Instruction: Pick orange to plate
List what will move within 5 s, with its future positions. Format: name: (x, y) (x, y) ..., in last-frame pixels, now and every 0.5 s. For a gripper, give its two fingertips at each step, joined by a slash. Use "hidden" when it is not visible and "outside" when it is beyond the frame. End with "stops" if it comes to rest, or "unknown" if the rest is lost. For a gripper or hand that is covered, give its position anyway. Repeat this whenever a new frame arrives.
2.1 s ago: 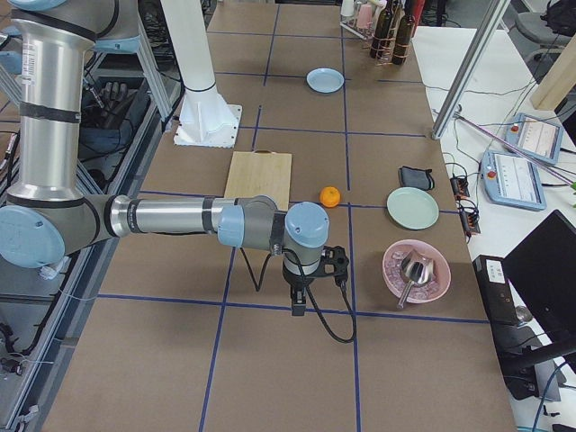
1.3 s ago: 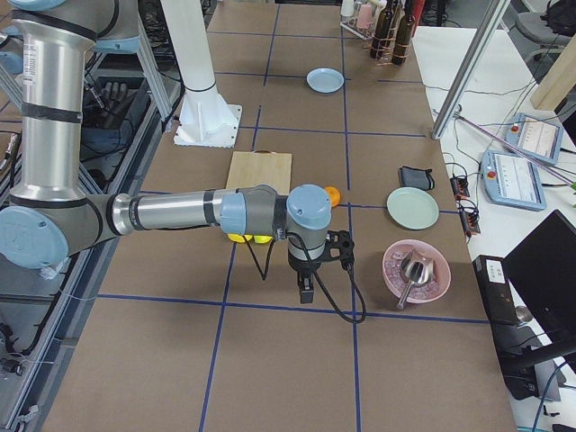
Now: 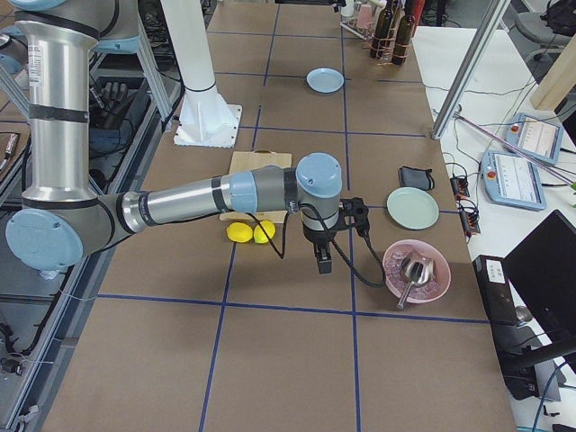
light blue plate: (325, 80) (325, 80) (325, 80) (325, 80) (325, 80) (329, 83) (337, 91) (332, 109) (327, 126) stops
robot's left gripper: (345, 7)/(338, 12) (334, 40)/(332, 47) (328, 53)/(328, 60) (325, 63)/(326, 69) (326, 69)/(326, 72) (328, 71)/(328, 71) (338, 79)/(338, 80) (330, 107)/(330, 107) (325, 112)/(326, 115) (339, 75)/(337, 85) (359, 20)/(353, 30)
robot's right gripper: (318, 238)/(323, 268) (317, 238)/(322, 269) (316, 239)/(322, 270) (316, 239)/(321, 270) (316, 239)/(322, 270) (316, 239)/(322, 270) (316, 240)/(321, 270) (316, 241)/(321, 272) (317, 240)/(322, 271) (321, 226)/(329, 256) (325, 207)/(337, 234)

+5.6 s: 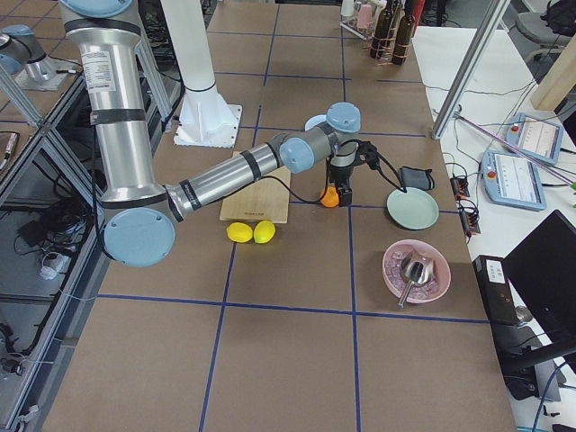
orange: (330, 197) (330, 197) (330, 197) (330, 197) (330, 192) (332, 167) (331, 148) (330, 140) (328, 131) stops
robot's right gripper: (333, 183)/(342, 205) (330, 188)/(336, 208) (332, 185)/(337, 204) (331, 187)/(335, 205) (328, 189)/(333, 206) (331, 168)/(334, 182) (330, 134)/(331, 146) (327, 119)/(326, 130) (327, 123)/(327, 133) (329, 117)/(327, 130) (344, 111)/(345, 127)

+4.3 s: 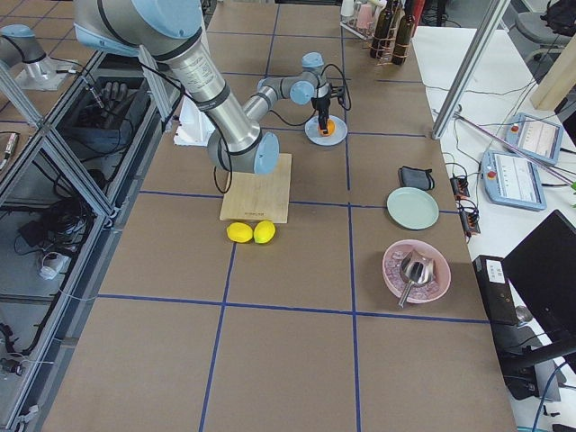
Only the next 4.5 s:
robot's right gripper: (327, 122)/(326, 134) (336, 110)/(335, 124) (348, 124)/(352, 141) (346, 170)/(356, 189) (318, 241)/(328, 266) (290, 290)/(297, 321) (287, 295)/(291, 328) stops

